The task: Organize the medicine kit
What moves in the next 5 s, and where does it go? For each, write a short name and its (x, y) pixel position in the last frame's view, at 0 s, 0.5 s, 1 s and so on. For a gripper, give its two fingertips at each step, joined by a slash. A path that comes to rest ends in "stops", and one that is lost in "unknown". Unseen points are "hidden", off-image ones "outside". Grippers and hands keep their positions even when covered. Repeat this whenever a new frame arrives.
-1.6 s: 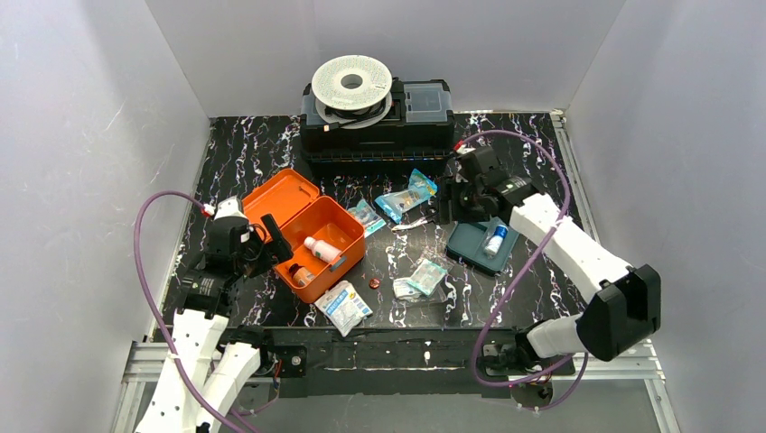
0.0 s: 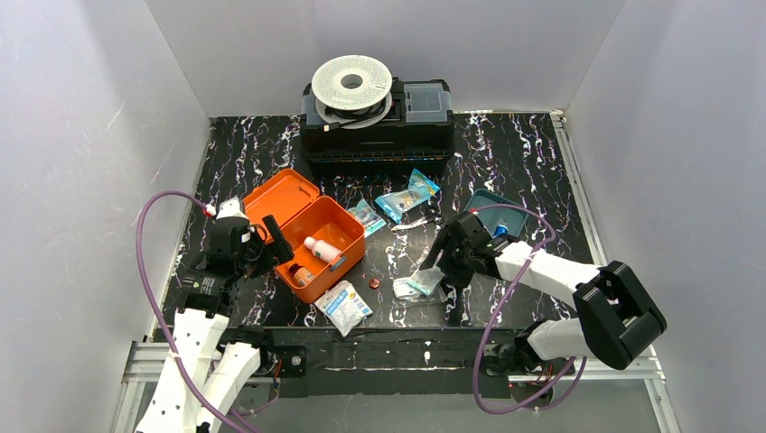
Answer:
clear zip bag with teal-edged packet: (426, 276) (420, 273) (424, 265) (435, 252) (436, 246) (410, 269) (397, 287) (397, 287) (397, 287) (397, 288) (402, 274)
clear bag with white pads: (419, 291) (417, 291) (422, 287) (432, 280) (436, 281) (425, 297) stops
robot's right gripper: (422, 266)/(444, 280) (429, 273)/(430, 274) (437, 263)/(437, 263) (448, 251)/(448, 251) (446, 246)/(446, 246) (416, 260)/(429, 261) (414, 259)/(432, 262) (402, 268)/(420, 270) (401, 279)/(417, 281) (405, 283)/(405, 283) (423, 253)/(423, 253)

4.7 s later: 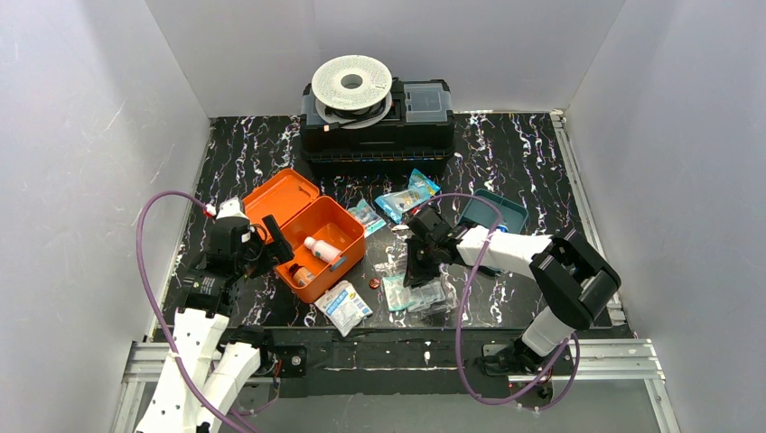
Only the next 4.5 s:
clear zip bag with teal-edged packet: (396, 288) (411, 265) (448, 233) (468, 222) (468, 221) (467, 226) (466, 231) stops
robot's right gripper: (405, 283)/(405, 283) (420, 256)/(420, 256) (463, 230)/(463, 230) (478, 220)/(478, 220) (478, 218)/(478, 218) (478, 228)/(478, 228) (478, 233)/(478, 233) (478, 229)/(486, 235) (486, 227)/(486, 227) (483, 233)/(483, 233)

